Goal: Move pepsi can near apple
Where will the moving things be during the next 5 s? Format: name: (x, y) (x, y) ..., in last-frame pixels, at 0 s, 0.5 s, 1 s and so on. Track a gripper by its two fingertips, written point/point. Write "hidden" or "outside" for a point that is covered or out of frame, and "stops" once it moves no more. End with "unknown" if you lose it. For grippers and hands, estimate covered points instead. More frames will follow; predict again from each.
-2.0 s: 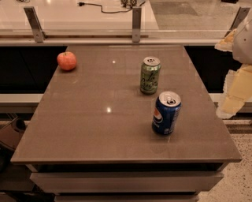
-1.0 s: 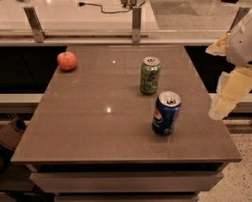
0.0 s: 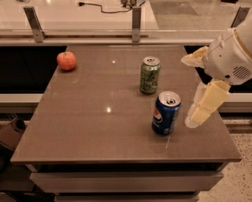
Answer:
white gripper with yellow fingers: (188, 125)/(182, 60) (178, 125)/(174, 65) (173, 125)/(171, 69) (176, 131)/(172, 74) (180, 136)/(175, 79) (180, 138)/(174, 80) (178, 138)/(171, 78) (173, 140)/(166, 80) (164, 134)/(159, 86) (158, 123)/(155, 95) (156, 120)/(154, 96)

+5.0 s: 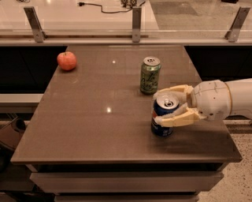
blue pepsi can: (165, 115) (163, 113) (160, 105) (146, 86) (129, 69) (121, 48) (122, 28) (115, 26) (108, 24) (99, 24) (96, 28)
white gripper with yellow fingers: (156, 120)/(154, 96) (154, 119)/(152, 94) (151, 110)/(148, 86) (136, 92)/(133, 67) (117, 74)/(116, 49) (108, 52)/(109, 27) (108, 28)/(112, 6) (102, 26)/(105, 5) (96, 24)/(98, 4) (87, 23)/(90, 5) (84, 27)/(87, 10)

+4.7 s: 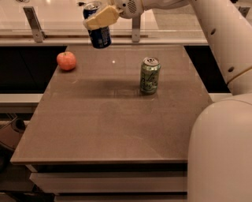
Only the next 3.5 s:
blue pepsi can: (97, 25) (95, 29) (94, 36) (94, 43) (93, 50) (91, 53) (90, 55) (90, 56)
white gripper with yellow fingers: (85, 24)/(87, 6) (83, 29)/(86, 12) (82, 35)/(86, 20) (82, 41)/(85, 28) (81, 48)/(85, 36) (80, 50)/(83, 39) (79, 52)/(83, 41) (78, 53)/(82, 41)

